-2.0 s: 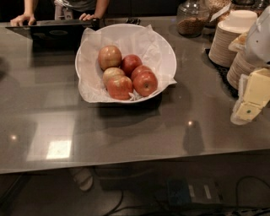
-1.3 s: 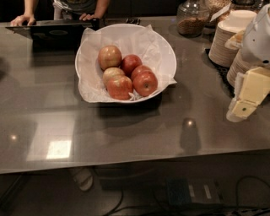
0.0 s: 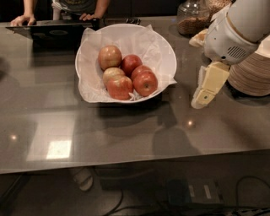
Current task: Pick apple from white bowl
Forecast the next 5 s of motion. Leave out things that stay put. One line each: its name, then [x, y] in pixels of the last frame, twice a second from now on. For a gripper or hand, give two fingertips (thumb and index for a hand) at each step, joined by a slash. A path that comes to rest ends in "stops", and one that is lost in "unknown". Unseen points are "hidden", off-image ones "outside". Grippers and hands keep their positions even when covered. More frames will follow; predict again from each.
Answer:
robot gripper: [194, 105]/[190, 43] [176, 96]/[173, 42] [161, 83]/[159, 50] [152, 80]/[150, 53] [144, 84]/[141, 59] [141, 89]/[137, 63] [141, 93]/[137, 67] [141, 93]/[137, 68] [142, 92]/[137, 69] stops
hand on the left: [30, 24]/[21, 26] [31, 25]/[21, 26] [31, 25]/[19, 28] [31, 26]/[19, 34] [38, 24]/[28, 25] [36, 24]/[29, 25] [36, 24]/[29, 24] [36, 24]/[29, 24] [39, 22]/[32, 24] [43, 20]/[36, 24] [47, 20]/[36, 24]

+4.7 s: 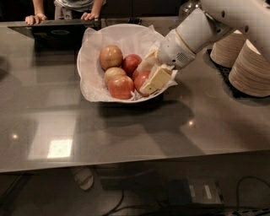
large red apple: [146, 84] [145, 84] [143, 82] [144, 80] [150, 80] stops
robot gripper: [142, 91]/[138, 71] [141, 91]/[137, 71] [140, 86]/[136, 66] [139, 75]/[136, 59] [137, 57]/[133, 51] [138, 59]/[135, 55] [139, 62]/[136, 58] [143, 62]/[140, 57] [146, 73]/[144, 53] [150, 85]/[147, 46] [148, 83]/[146, 50]
hand on the left: [45, 19]/[37, 24] [48, 20]/[36, 24] [49, 20]/[36, 24] [50, 19]/[36, 24] [50, 19]/[36, 24] [50, 19]/[36, 24] [51, 19]/[36, 24] [32, 23]/[20, 26] [32, 25]/[19, 27] [31, 25]/[18, 29] [30, 25]/[17, 29]
hand on the right: [88, 16]/[81, 19] [86, 16]/[80, 19] [86, 16]/[80, 19] [86, 16]/[80, 19] [86, 16]/[79, 19] [86, 16]/[79, 19] [86, 16]/[79, 19] [97, 14]/[103, 20] [103, 17]/[108, 24] stops

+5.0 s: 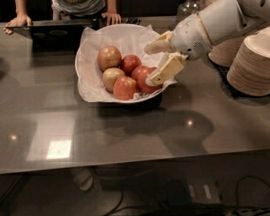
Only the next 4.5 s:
large red apple: [150, 80] [150, 80] [150, 80] [150, 80] [150, 80] [150, 80] [150, 81] [147, 77] [139, 68] [133, 61]
robot gripper: [148, 83]/[146, 50] [147, 82]/[145, 57] [146, 85]/[144, 62] [146, 88]/[144, 64] [146, 89]/[144, 66] [146, 90]/[144, 68] [146, 90]/[144, 68] [144, 86]/[143, 65] [136, 76]/[134, 54] [130, 70]/[127, 47]
hand on the left: [30, 25]/[17, 29] [30, 26]/[16, 32] [32, 24]/[21, 29] [34, 22]/[26, 25] [34, 22]/[26, 25] [34, 22]/[26, 25] [34, 22]/[27, 25] [54, 19]/[49, 23] [72, 16]/[70, 22] [72, 16]/[70, 22]
hand on the right: [103, 16]/[108, 24] [103, 17]/[108, 24] [103, 17]/[108, 24] [103, 17]/[108, 24] [103, 17]/[108, 24] [103, 17]/[108, 24] [100, 16]/[104, 21] [93, 16]/[91, 18] [88, 16]/[82, 19] [87, 16]/[81, 19]

